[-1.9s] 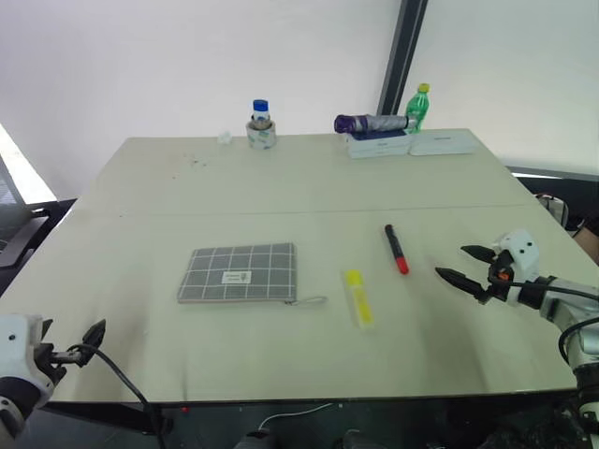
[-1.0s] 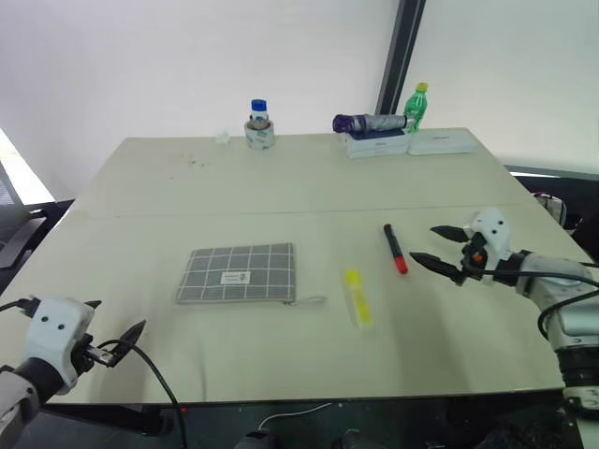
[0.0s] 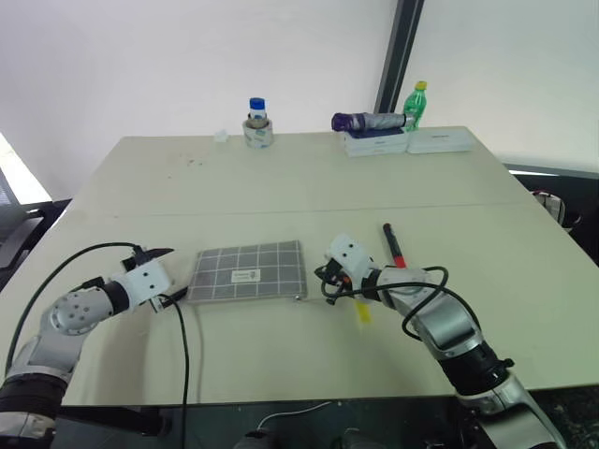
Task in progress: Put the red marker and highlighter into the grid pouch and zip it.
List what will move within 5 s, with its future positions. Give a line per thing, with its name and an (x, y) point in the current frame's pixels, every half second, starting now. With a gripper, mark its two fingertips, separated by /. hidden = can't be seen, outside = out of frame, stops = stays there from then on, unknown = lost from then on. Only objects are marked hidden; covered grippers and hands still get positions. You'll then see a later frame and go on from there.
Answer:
gray grid pouch: (249, 272) (256, 275) (256, 275) (248, 271) (251, 267) (258, 263) (260, 250) (266, 244) (268, 242) (275, 236) (313, 238)
left gripper: (175, 250)/(190, 286) (203, 269)/(209, 316) (202, 272)/(210, 317) (191, 257)/(193, 305) (202, 273)/(200, 291) (208, 281)/(208, 288) (215, 278)/(219, 283) (228, 278)/(234, 283) (231, 276)/(236, 281) (240, 270)/(245, 275) (264, 266)/(268, 271)
right gripper: (314, 272)/(318, 268) (314, 269)/(317, 267) (310, 268)/(313, 264) (303, 268)/(306, 264) (302, 268)/(305, 264) (309, 257)/(313, 252) (333, 238)/(344, 224) (317, 241)/(332, 227) (313, 233)/(317, 228) (295, 240)/(298, 237) (271, 268)/(273, 263)

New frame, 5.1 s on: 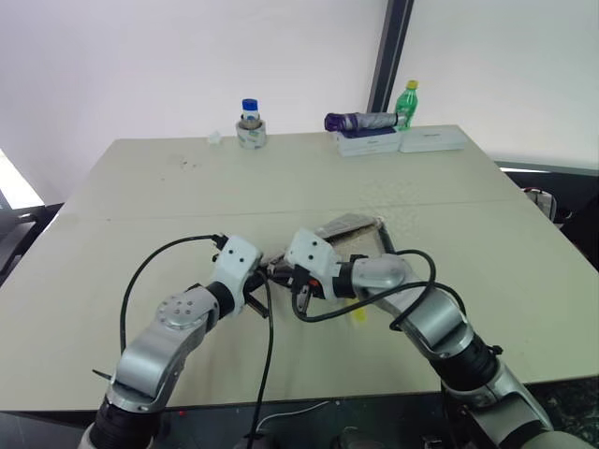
gray grid pouch: (321, 239) (281, 234) (277, 235) (284, 240) (284, 240) (284, 239) (289, 239) (293, 240) (302, 248) (314, 260) (307, 247)
yellow highlighter: (354, 297) (354, 297) (357, 297) (357, 297) (357, 284) (345, 252) (342, 256) (339, 260) (336, 264) (332, 269) (315, 250)
left gripper: (269, 266)/(272, 270) (234, 256)/(238, 261) (229, 259)/(233, 264) (237, 264)/(241, 269) (237, 265)/(241, 269) (239, 264)/(243, 269) (243, 265)/(247, 269) (246, 266)/(250, 270) (257, 268)/(261, 273) (274, 273)/(277, 278) (263, 264)/(266, 269)
right gripper: (267, 273)/(269, 268) (314, 279)/(320, 262) (348, 295)/(364, 272) (347, 307)/(359, 282) (356, 294)/(361, 284) (349, 264)/(355, 251) (346, 268)/(353, 254) (343, 272)/(351, 258) (338, 275)/(344, 260) (330, 278)/(335, 261) (347, 274)/(357, 248)

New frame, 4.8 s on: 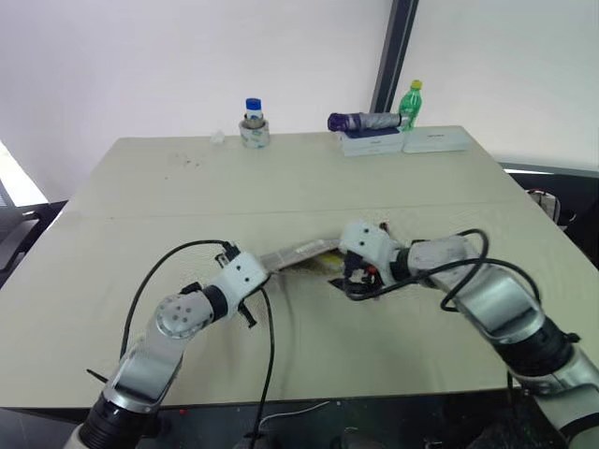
gray grid pouch: (311, 254) (301, 237) (304, 234) (306, 233) (313, 239) (324, 248) (332, 239) (338, 219) (337, 210) (333, 207) (334, 217)
yellow highlighter: (326, 257) (299, 240) (302, 239) (304, 238) (311, 244) hidden (335, 230) hidden (340, 205) (338, 202) hidden
black marker with red cap: (391, 247) (388, 247) (387, 246) (376, 250) (358, 255) (341, 258) (326, 248) (332, 226) (335, 214) (331, 209) hidden
left gripper: (269, 269)/(271, 274) (254, 256)/(257, 261) (257, 254)/(260, 259) (259, 252)/(263, 256) (264, 254)/(268, 259) (277, 264)/(281, 268) (284, 258)/(288, 263) (296, 246)/(300, 251) (303, 244)/(306, 249) (300, 243)/(303, 248) (294, 247)/(296, 251)
right gripper: (328, 281)/(335, 252) (376, 264)/(389, 243) (379, 257)/(388, 243) (378, 259)/(383, 249) (368, 266)/(372, 257) (350, 266)/(353, 258) (348, 249)/(357, 225) (333, 245)/(350, 215) (312, 252)/(333, 227) (303, 254)/(317, 238) (318, 243)/(324, 237)

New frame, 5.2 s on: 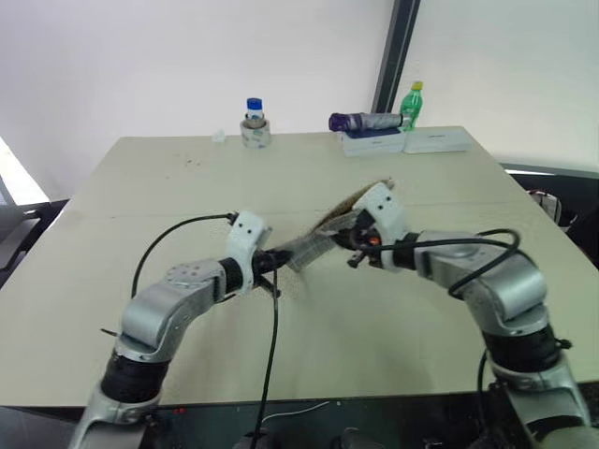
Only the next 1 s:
gray grid pouch: (335, 224) (308, 239) (316, 229)
left gripper: (290, 251)/(293, 254) (261, 254)/(263, 256) (236, 253)/(255, 271)
right gripper: (330, 237)/(334, 232) (378, 220)/(382, 216) (367, 253)/(383, 232)

